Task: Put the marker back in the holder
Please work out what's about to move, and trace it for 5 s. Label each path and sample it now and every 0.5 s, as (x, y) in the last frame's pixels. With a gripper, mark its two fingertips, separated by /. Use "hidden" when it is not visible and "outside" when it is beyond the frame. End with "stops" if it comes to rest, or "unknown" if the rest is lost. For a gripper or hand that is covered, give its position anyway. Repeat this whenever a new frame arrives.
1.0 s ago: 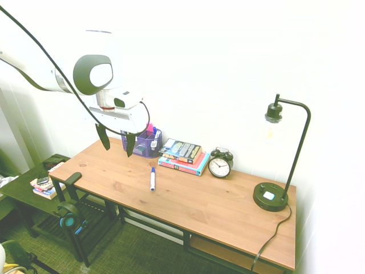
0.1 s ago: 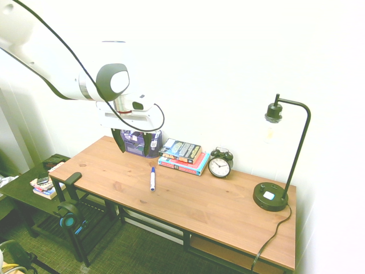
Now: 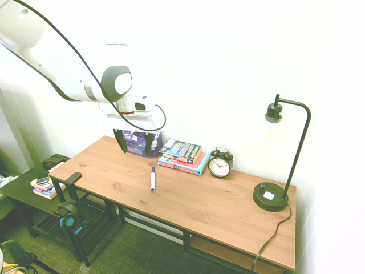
blue and white marker: (153, 179) (153, 179) (153, 179) (153, 179) (153, 179) (153, 179) (150, 172) (146, 162) (141, 153) (129, 130) (123, 113)
gripper: (148, 154)/(128, 151) (161, 168)/(141, 167) (162, 171)/(143, 170) (164, 177)/(145, 176) (166, 179)/(147, 178) (162, 178)/(150, 178) (159, 178)/(155, 177) (161, 173)/(159, 173) (151, 156)/(149, 156) (124, 129)/(122, 129) (123, 103)/(121, 103)

